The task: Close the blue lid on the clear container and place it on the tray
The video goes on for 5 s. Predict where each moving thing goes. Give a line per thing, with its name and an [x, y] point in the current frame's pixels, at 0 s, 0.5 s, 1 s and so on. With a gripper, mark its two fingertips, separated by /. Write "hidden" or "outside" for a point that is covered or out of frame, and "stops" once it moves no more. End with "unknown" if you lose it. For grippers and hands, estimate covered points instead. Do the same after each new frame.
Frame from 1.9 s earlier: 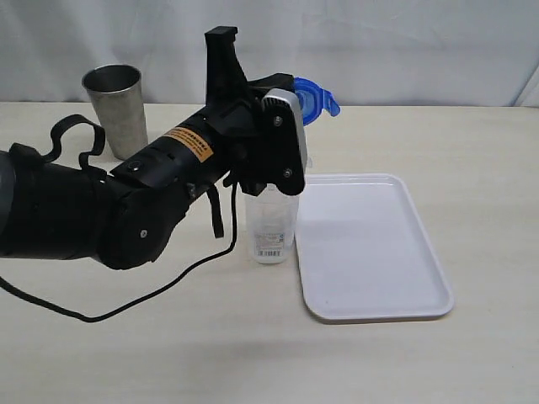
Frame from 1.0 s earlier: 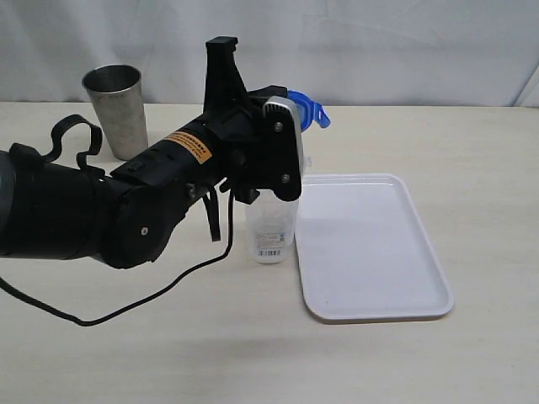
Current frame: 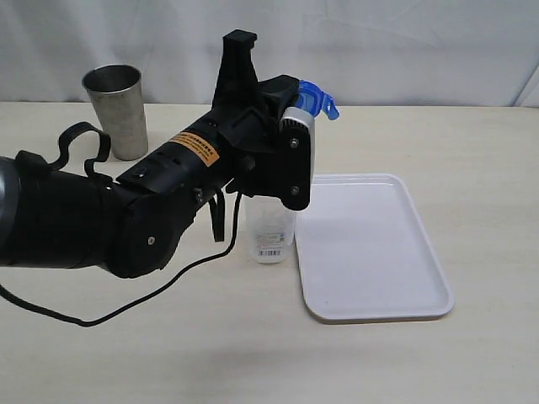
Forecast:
blue lid: [290, 101] [299, 108] [301, 109] [296, 117] [291, 126] [281, 129] [283, 134] [276, 136] [274, 133] [272, 124] [274, 121]
robot's left gripper: [294, 81]/[294, 84] [300, 87]/[300, 90] [302, 87]/[302, 90] [286, 110]/[286, 112] [286, 114]/[286, 116] [289, 121]/[289, 124] [293, 129]/[293, 132] [288, 134]/[288, 137] [284, 125]/[284, 128] [280, 114]/[280, 117] [281, 111]/[281, 114]

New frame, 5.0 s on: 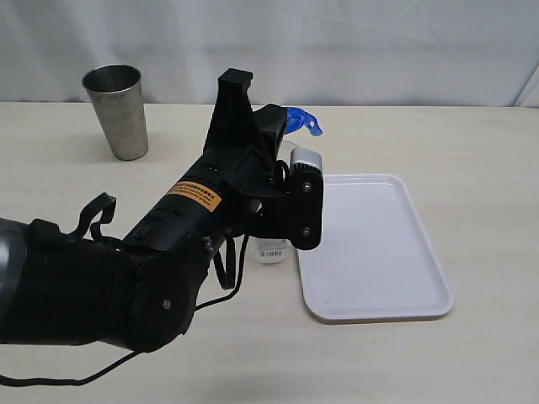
blue lid: [274, 121] [273, 122] [275, 108] [290, 112] [300, 122] [296, 126] [290, 138] [285, 141] [280, 143] [271, 151] [270, 153]
robot's left gripper: [281, 111]/[281, 114] [280, 112]/[280, 115] [278, 95]/[279, 98] [290, 99]/[290, 102] [302, 113]/[302, 116] [307, 119]/[307, 122] [303, 146]/[302, 149] [299, 148]/[299, 151] [293, 153]/[293, 156] [287, 165]/[286, 168] [287, 175]/[286, 178]

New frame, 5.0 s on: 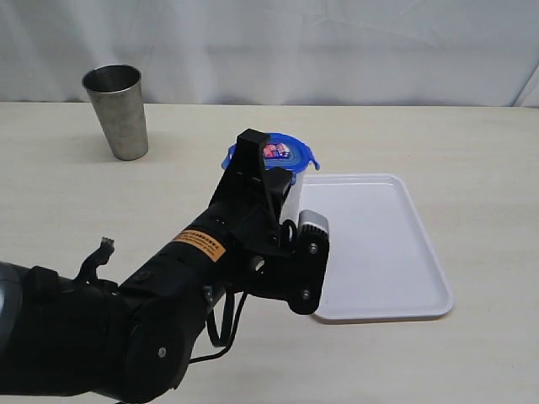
robot's left gripper: [287, 175]/[286, 178] [284, 178]/[283, 181] [283, 175]/[282, 178] [284, 181]/[284, 184] [283, 181]/[283, 184] [281, 181]/[281, 184] [282, 171]/[280, 193] [278, 164]/[277, 187] [271, 149]/[273, 201] [264, 162]/[271, 214] [263, 162]/[273, 215]

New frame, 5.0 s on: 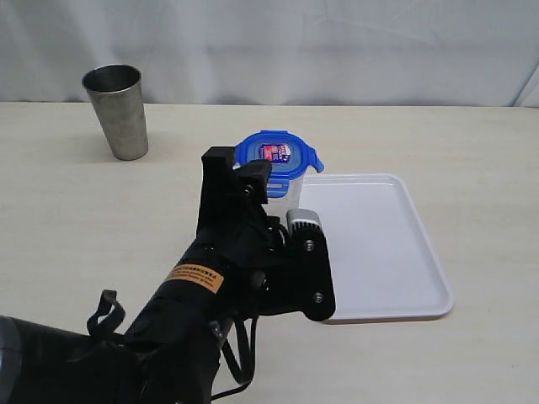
robot's left gripper: [263, 162]/[273, 215] [243, 151]/[260, 206] [173, 64]/[220, 113] [163, 58]/[166, 61] [148, 105]/[150, 107] [166, 136]/[166, 137] [183, 122]/[183, 122] [187, 135]/[187, 135] [183, 202]/[183, 202] [211, 177]/[225, 218] [229, 189]/[243, 230]
robot's right gripper: outside outside outside outside outside outside outside [427, 133]/[430, 133] [421, 134]/[424, 134] [417, 139]/[420, 139] [420, 167]/[423, 167]

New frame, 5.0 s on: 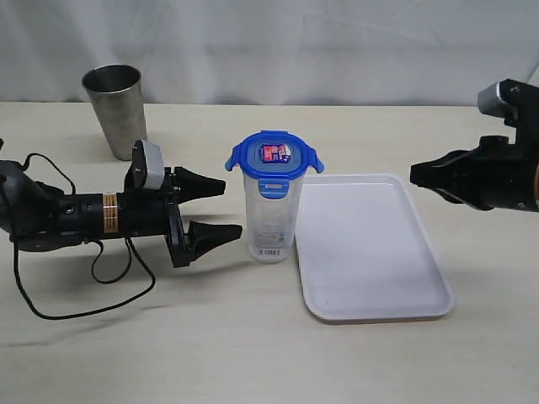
blue lid: [275, 156] [275, 155] [276, 153] [277, 152] [277, 151] [267, 149] [254, 148] [254, 148] [254, 145] [244, 144] [237, 147]
clear plastic container: [272, 209] [274, 207] [274, 206] [275, 204] [275, 203] [266, 202] [254, 201] [254, 201] [252, 196] [244, 196] [237, 199]
robot's left gripper: [229, 189]/[243, 230] [257, 185]/[271, 231] [272, 185]/[286, 230] [271, 186]/[286, 231] [271, 186]/[286, 230] [270, 183]/[287, 226] [271, 179]/[288, 221] [270, 179]/[288, 221] [272, 182]/[287, 217] [259, 180]/[272, 215] [257, 186]/[268, 221]
robot's right gripper: [420, 167]/[423, 167] [366, 202]/[368, 203] [362, 195]/[364, 196] [341, 176]/[343, 177] [316, 183]/[318, 184] [299, 188]/[301, 189] [289, 194]/[291, 195] [288, 198]/[290, 198] [289, 203]/[291, 203] [325, 176]/[331, 176] [328, 32]/[351, 40]

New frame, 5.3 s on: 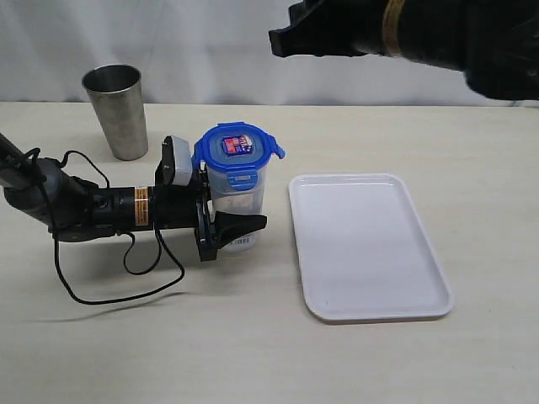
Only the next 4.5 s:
blue lid: [237, 147] [237, 147] [233, 147] [228, 146] [224, 145] [229, 144] [232, 143] [232, 143] [231, 143] [224, 139]
clear plastic container: [237, 199] [237, 199] [235, 198] [231, 197] [229, 197] [231, 196] [233, 196] [233, 196] [231, 195] [226, 190]
robot's left gripper: [257, 186]/[267, 222] [257, 186]/[267, 222] [257, 186]/[267, 221] [253, 183]/[264, 218] [251, 183]/[262, 218] [254, 184]/[265, 218] [254, 184]/[265, 218] [254, 184]/[265, 218] [253, 183]/[265, 217] [248, 177]/[262, 209]
robot's right gripper: outside [274, 102]/[302, 107] [256, 136]/[279, 144] [250, 139]/[267, 148] [245, 141]/[262, 150] [257, 128]/[287, 131] [259, 111]/[275, 92] [239, 151]/[245, 118] [248, 171]/[249, 139] [242, 175]/[240, 147]

